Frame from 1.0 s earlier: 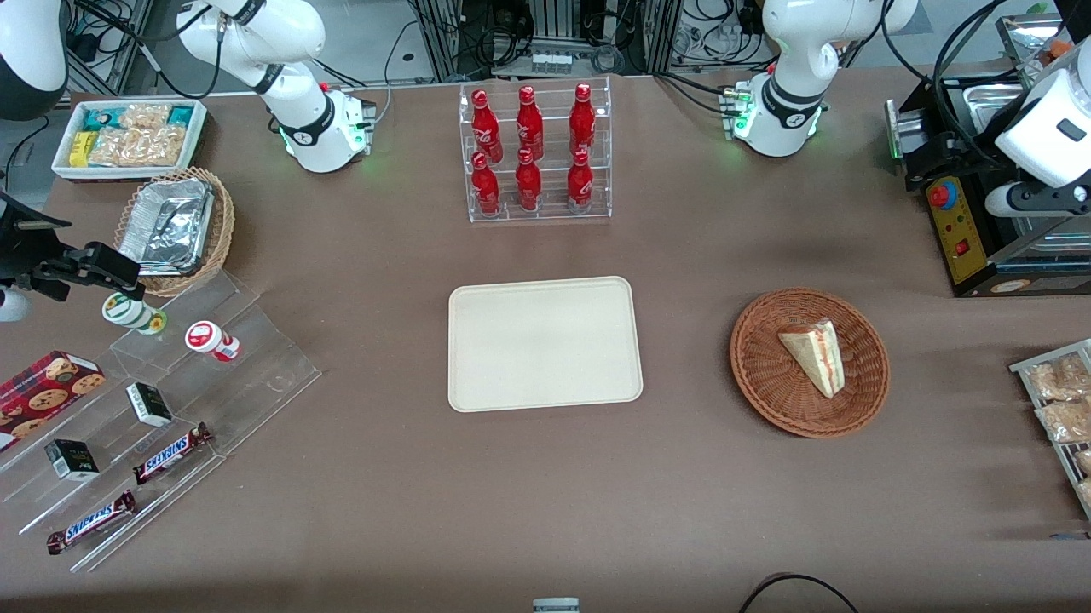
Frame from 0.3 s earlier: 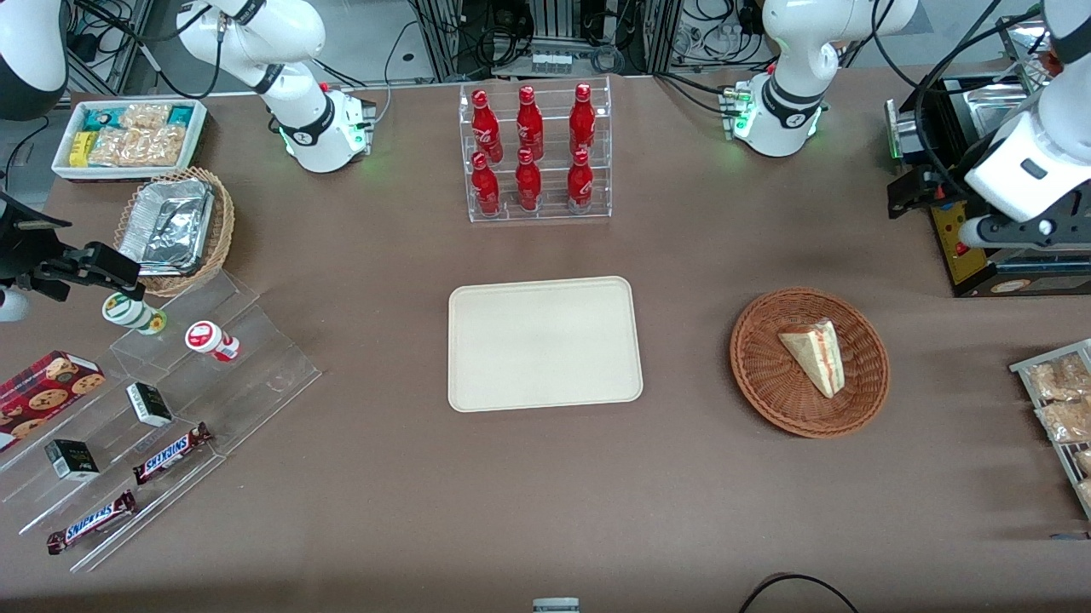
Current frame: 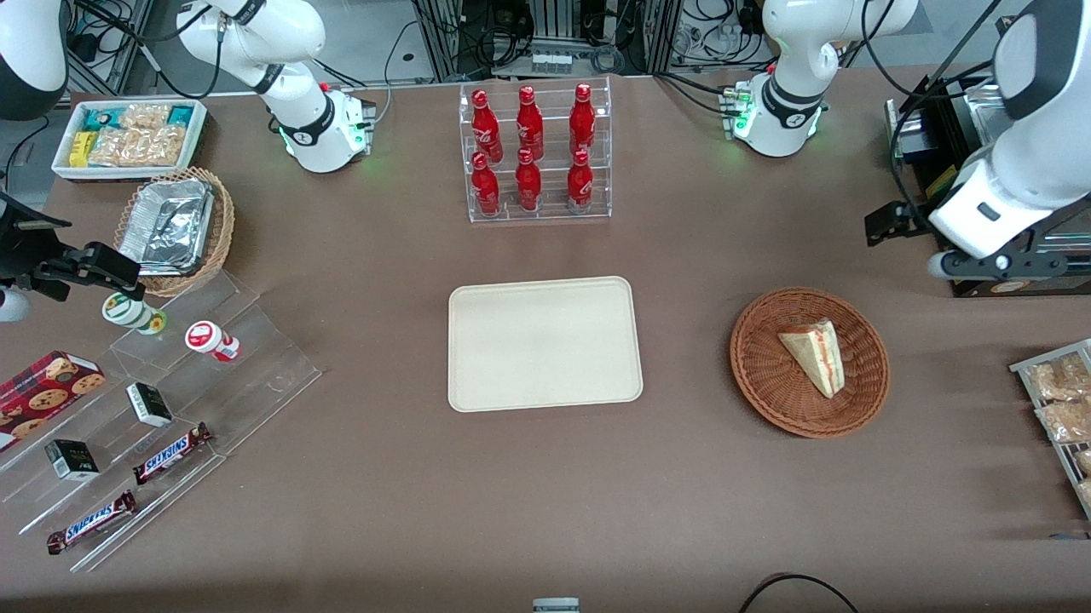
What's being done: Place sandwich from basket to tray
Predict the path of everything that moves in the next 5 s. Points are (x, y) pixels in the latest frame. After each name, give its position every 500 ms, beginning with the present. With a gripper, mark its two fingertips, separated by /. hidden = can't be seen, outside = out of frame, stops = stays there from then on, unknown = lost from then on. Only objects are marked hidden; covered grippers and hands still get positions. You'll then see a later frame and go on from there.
wrapped triangular sandwich: (817, 356) (817, 356) (817, 356) (817, 356) (817, 356) (817, 356) (817, 356) (817, 356) (816, 355) (805, 335) (738, 335)
gripper: (871, 241)/(936, 241) (841, 278)/(899, 278) (823, 295)/(877, 295) (817, 317)/(866, 305) (816, 334)/(853, 307) (809, 338)/(845, 310) (801, 348)/(836, 321) (797, 351)/(829, 326) (808, 342)/(820, 333) (802, 317)/(809, 314) (734, 307)/(742, 305)

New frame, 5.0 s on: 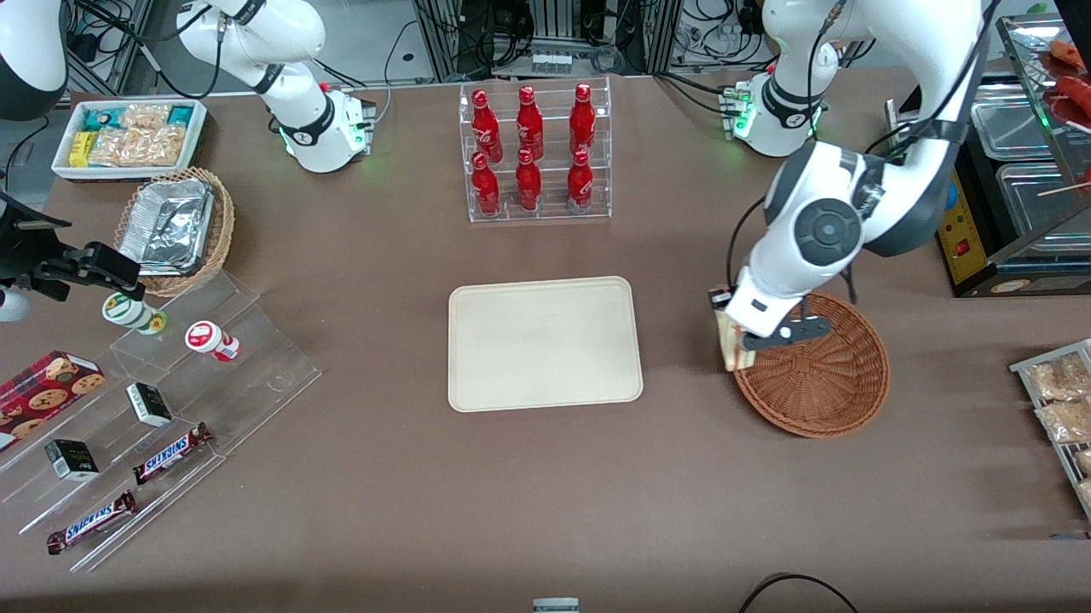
wrapped triangular sandwich: (735, 335) (652, 336) (594, 340) (555, 339) (549, 335) stops
gripper: (731, 306)/(739, 305) (650, 308)/(657, 307) (586, 317)/(594, 315) (546, 316)/(553, 314) (537, 312)/(544, 310) (540, 314)/(547, 312) (527, 322)/(553, 313) (525, 323)/(571, 306) (600, 330)/(654, 321) (693, 323)/(750, 320) (751, 298)/(810, 297)

